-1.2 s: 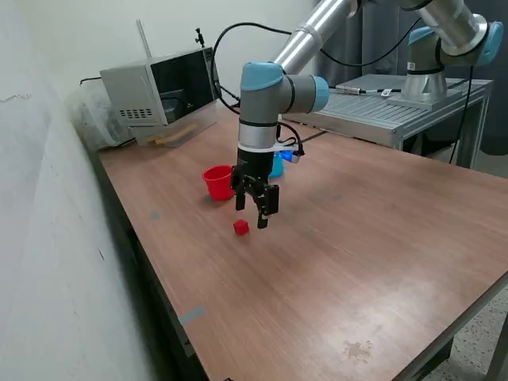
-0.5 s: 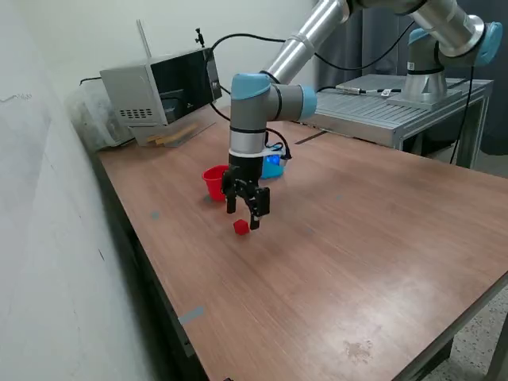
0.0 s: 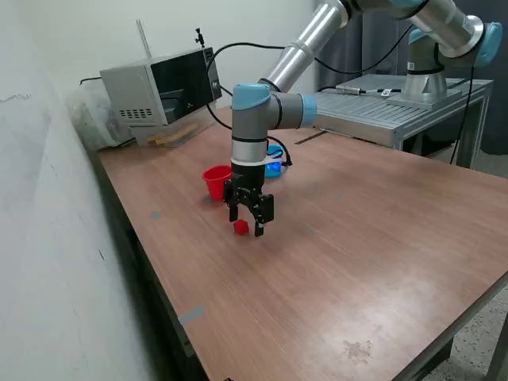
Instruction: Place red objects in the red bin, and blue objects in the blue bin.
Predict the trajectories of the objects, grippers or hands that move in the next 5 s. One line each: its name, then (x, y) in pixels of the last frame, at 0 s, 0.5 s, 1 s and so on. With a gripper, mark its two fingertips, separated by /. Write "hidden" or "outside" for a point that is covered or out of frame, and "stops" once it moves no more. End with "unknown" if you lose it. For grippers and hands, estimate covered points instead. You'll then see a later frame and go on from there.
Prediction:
small red block: (241, 227) (241, 227) (241, 227) (241, 227) (238, 226) (234, 223) (230, 196) (222, 167) (213, 149) (209, 140) (211, 147)
gripper: (235, 221)/(259, 235) (232, 223)/(257, 236) (227, 220)/(250, 233) (225, 219)/(248, 231) (231, 226)/(240, 231) (236, 230)/(236, 230) (229, 205)/(229, 205) (220, 155)/(220, 155) (207, 138)/(207, 138) (209, 145)/(209, 145) (212, 152)/(212, 152)

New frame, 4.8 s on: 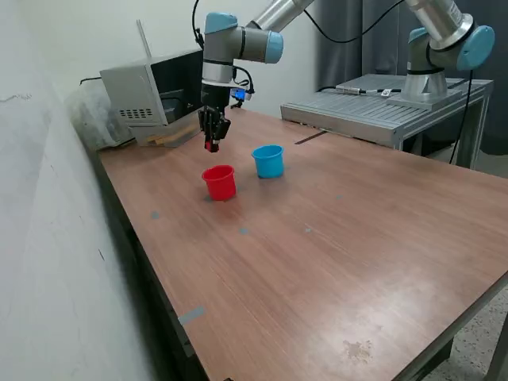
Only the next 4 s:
gripper: (211, 150)/(211, 150) (213, 154)/(213, 154) (213, 155)/(213, 155) (213, 155)/(213, 155) (209, 149)/(218, 155) (207, 143)/(222, 152) (229, 91)/(248, 97) (295, 3)/(324, 3) outside

